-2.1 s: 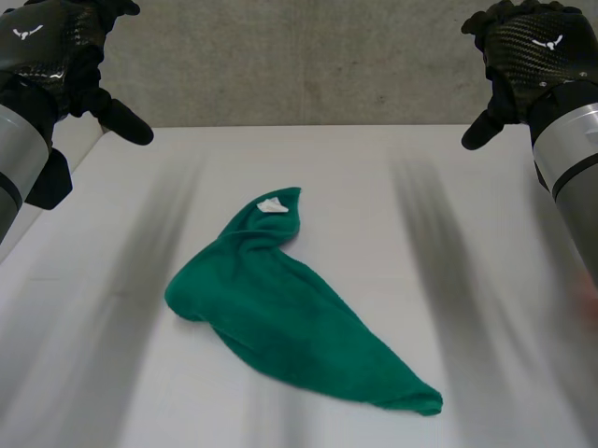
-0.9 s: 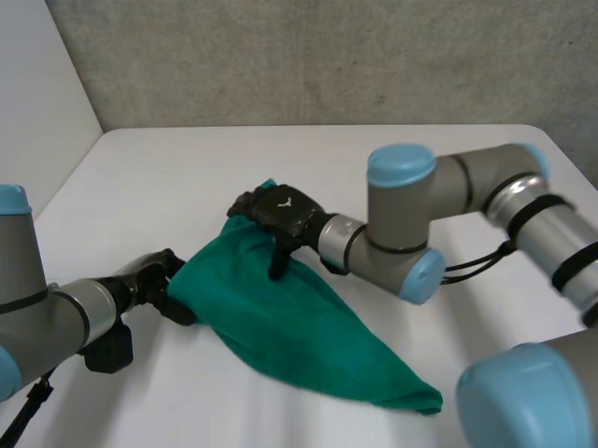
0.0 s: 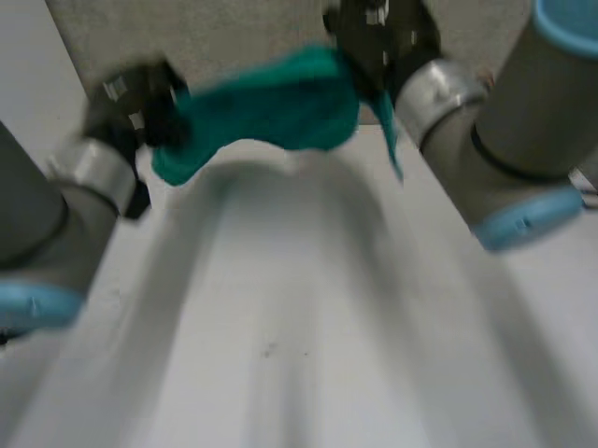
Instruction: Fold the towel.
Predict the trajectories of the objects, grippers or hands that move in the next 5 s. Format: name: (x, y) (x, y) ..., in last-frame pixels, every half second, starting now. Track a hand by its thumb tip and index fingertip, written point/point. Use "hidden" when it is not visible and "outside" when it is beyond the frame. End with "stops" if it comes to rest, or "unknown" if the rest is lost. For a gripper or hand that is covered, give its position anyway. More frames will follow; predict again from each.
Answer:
green towel: (271, 112) (308, 254) (317, 240) (320, 235) (308, 243) (308, 202) (301, 248) (299, 261) stops
left robot hand: (181, 140)/(184, 103) (199, 287)/(209, 257) (193, 260)/(203, 229) (188, 221)/(198, 192) (195, 235)/(206, 209) (197, 259)/(209, 229) (191, 335)/(213, 275) (182, 328)/(212, 268) (175, 303)/(209, 251) (175, 302)/(208, 251) (174, 291)/(206, 247)
right robot hand: (366, 93)/(336, 47) (388, 301)/(374, 245) (440, 258)/(433, 211) (463, 208)/(447, 180) (444, 231)/(421, 205) (441, 221)/(423, 194) (460, 288)/(440, 259) (466, 305)/(447, 275) stops

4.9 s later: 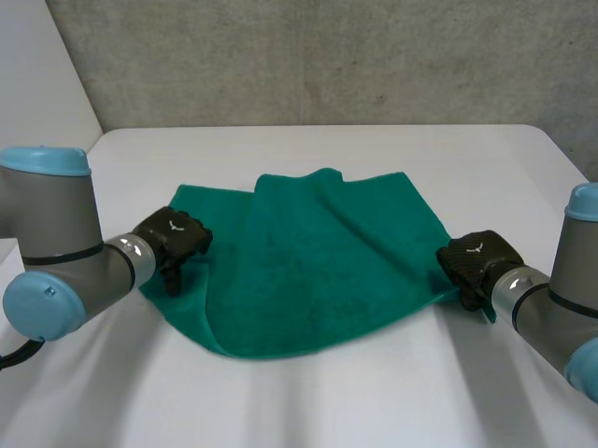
green towel: (299, 261) (301, 259) (300, 259) (299, 261) (300, 260) (311, 269) (320, 278) (315, 265) (320, 256) (324, 246) (325, 245)
left robot hand: (174, 291)/(206, 244) (175, 290)/(203, 259) (177, 296)/(207, 263) (179, 303)/(213, 263) (174, 302)/(205, 264) (147, 320)/(170, 288) (125, 322)/(143, 287) (139, 262)/(151, 223) (151, 249)/(166, 193) (164, 236)/(180, 164) (175, 252)/(192, 178)
right robot hand: (468, 305)/(449, 275) (469, 306)/(450, 276) (470, 307)/(450, 277) (470, 308)/(450, 278) (472, 308)/(451, 277) (500, 333)/(474, 302) (518, 324)/(488, 293) (483, 255)/(460, 220) (486, 262)/(465, 214) (488, 269)/(470, 208) (487, 287)/(477, 243)

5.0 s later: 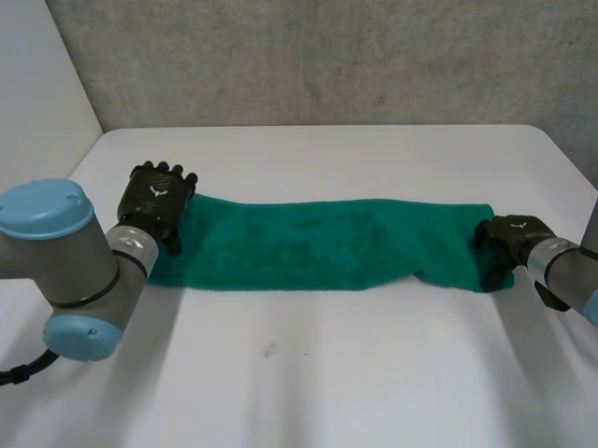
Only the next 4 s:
green towel: (325, 245) (420, 256) (350, 247) (344, 260) (343, 261) (337, 263) (310, 265) stops
left robot hand: (175, 252)/(192, 178) (168, 254)/(186, 177) (170, 251)/(188, 173) (233, 230)/(253, 150) (265, 266)/(286, 193) (242, 289)/(266, 217) (216, 260)/(234, 179) (250, 269)/(260, 190) (278, 280)/(284, 203)
right robot hand: (487, 287)/(477, 243) outside (327, 215)/(304, 191) (385, 254)/(350, 184) (420, 315)/(397, 250) (409, 297)/(396, 254) (298, 297)/(280, 273) (320, 285)/(301, 237) (354, 276)/(334, 208)

